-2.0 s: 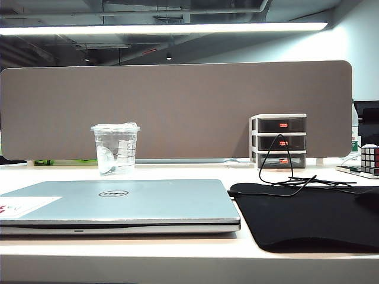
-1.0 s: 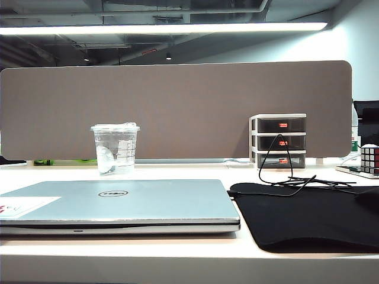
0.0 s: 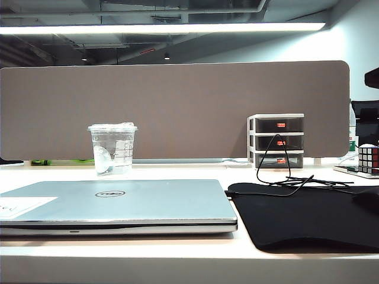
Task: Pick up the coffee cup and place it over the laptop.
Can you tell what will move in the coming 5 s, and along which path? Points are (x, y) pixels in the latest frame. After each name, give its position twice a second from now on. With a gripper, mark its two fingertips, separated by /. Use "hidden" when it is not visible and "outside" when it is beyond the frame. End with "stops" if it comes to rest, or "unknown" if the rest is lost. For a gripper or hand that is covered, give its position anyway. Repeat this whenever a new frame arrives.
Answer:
clear plastic lidded cup: (115, 149) (115, 149) (115, 149) (115, 149) (115, 149) (115, 149) (115, 149) (118, 149) (124, 148) (124, 148) (122, 140)
robot's left gripper: outside (29, 92)/(65, 83) (51, 96)/(88, 96) (52, 104)/(84, 106) (76, 132)/(95, 130) (88, 143)/(105, 141) (100, 145)/(111, 143) (110, 151)/(120, 150) (125, 146)/(138, 147) (126, 147)/(134, 147) (126, 130)/(134, 130)
robot's right gripper: (373, 79)/(373, 79) (373, 79)/(373, 79) (372, 83)/(372, 83) (372, 83)/(372, 83) (372, 85)/(372, 85) (372, 86)/(372, 86) (372, 88)/(372, 88) stops

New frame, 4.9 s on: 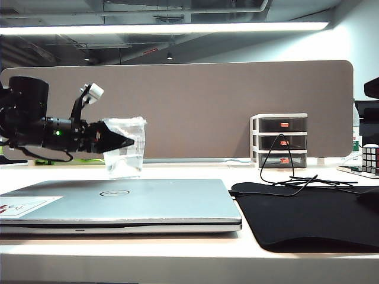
clear plastic lidded cup: (124, 147) (117, 120) (105, 121) (98, 131) (105, 142) (110, 149) stops
robot's left gripper: (126, 141)/(134, 142) (122, 111)/(129, 110) (103, 99)/(112, 96) (101, 127)/(112, 124) (103, 136)/(116, 135) (110, 141)/(125, 141) (104, 142)/(123, 142) (90, 132)/(111, 132) (53, 118)/(79, 114) (33, 86)/(37, 85) outside
robot's right gripper: (372, 89)/(372, 89) (372, 89)/(372, 89) (372, 89)/(372, 89) (372, 89)/(372, 89) (372, 89)/(372, 89) (372, 89)/(372, 89) (372, 89)/(372, 89) (372, 89)/(372, 89) (372, 89)/(372, 89) (374, 81)/(374, 81) outside

